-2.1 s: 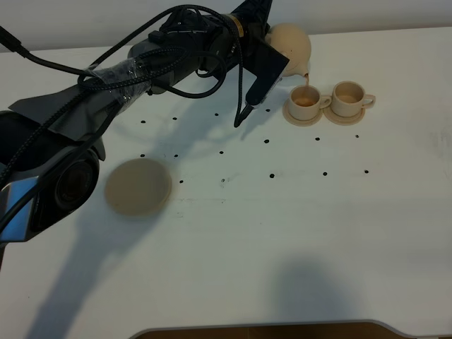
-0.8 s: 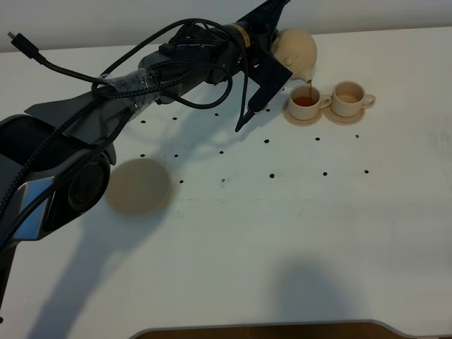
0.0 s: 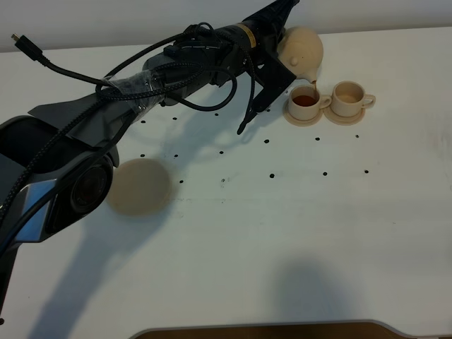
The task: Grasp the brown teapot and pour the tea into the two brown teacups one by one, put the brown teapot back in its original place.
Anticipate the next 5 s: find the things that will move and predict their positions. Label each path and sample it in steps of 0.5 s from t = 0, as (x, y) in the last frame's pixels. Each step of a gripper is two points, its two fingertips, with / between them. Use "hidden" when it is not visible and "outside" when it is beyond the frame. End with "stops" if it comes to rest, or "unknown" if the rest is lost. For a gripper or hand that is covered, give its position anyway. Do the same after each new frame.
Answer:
brown teapot: (299, 52) (299, 52) (298, 53) (298, 53) (299, 53) (299, 54) (294, 52) (279, 69) (278, 112) (299, 124) (312, 87)
black robot gripper: (280, 30)/(285, 25) (280, 30)/(285, 25) (280, 30)/(285, 26) (280, 30)/(286, 26) (280, 30)/(286, 26) (279, 32)/(285, 28) (268, 41)/(272, 38) (247, 72)/(252, 76) (244, 120)/(250, 125) (263, 131)/(269, 136) (278, 95)/(283, 101)

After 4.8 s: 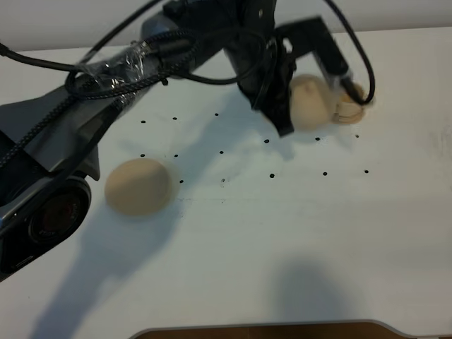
brown teapot: (308, 102) (320, 56) (321, 28) (321, 36) (319, 49) (321, 45) (319, 55) (323, 56) (329, 54) (335, 53) (337, 52)
black robot gripper: (273, 110)/(279, 116) (287, 64)/(293, 69) (287, 39)/(292, 44) (287, 41)/(291, 45) (287, 45)/(290, 48) (290, 38)/(294, 36) (294, 40)/(298, 36) (299, 38)/(303, 34) (306, 36)/(310, 32) (313, 34)/(318, 30) (315, 32)/(320, 28)

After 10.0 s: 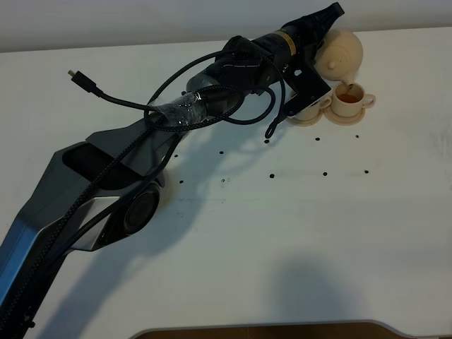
brown teapot: (339, 55) (340, 54) (342, 54) (344, 53) (346, 52) (348, 51) (351, 51) (354, 51) (355, 50) (356, 49) (353, 52)
black robot gripper: (323, 31)/(329, 28) (324, 30)/(330, 27) (327, 30)/(333, 26) (329, 28)/(336, 25) (332, 26)/(339, 23) (334, 25)/(342, 22) (338, 24)/(345, 21) (342, 23)/(349, 21) (342, 22)/(349, 19) (344, 20)/(351, 18) (340, 24)/(347, 21)

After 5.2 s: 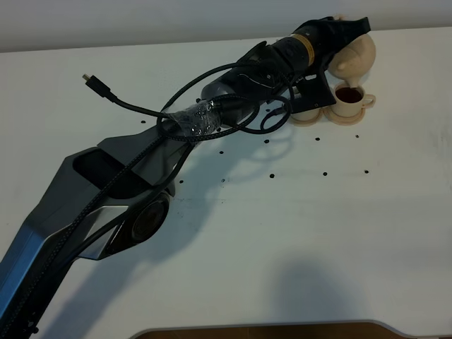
brown teapot: (351, 54) (339, 47) (328, 31) (332, 68) (337, 97) (337, 111) (333, 103) (297, 76) (228, 83) (163, 127) (129, 163)
black robot gripper: (338, 25)/(345, 23) (323, 22)/(329, 19) (301, 16)/(306, 13) (299, 69)/(304, 72) (303, 108)/(309, 113) (307, 126)/(313, 131) (305, 120)/(312, 125) (270, 94)/(277, 98) (204, 103)/(211, 107) (146, 152)/(153, 154) (115, 189)/(123, 190)

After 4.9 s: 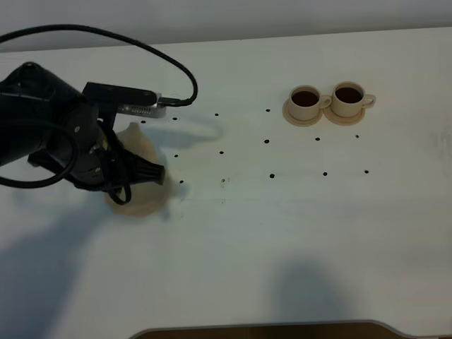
brown teapot: (130, 157) (125, 178) (129, 172) (131, 181) stops
black robot gripper: (117, 184)/(124, 185) (112, 204)/(120, 205) (116, 198)/(123, 199) (118, 207)/(125, 208) (110, 208)/(132, 210) (85, 228)/(116, 231) outside outside outside outside outside

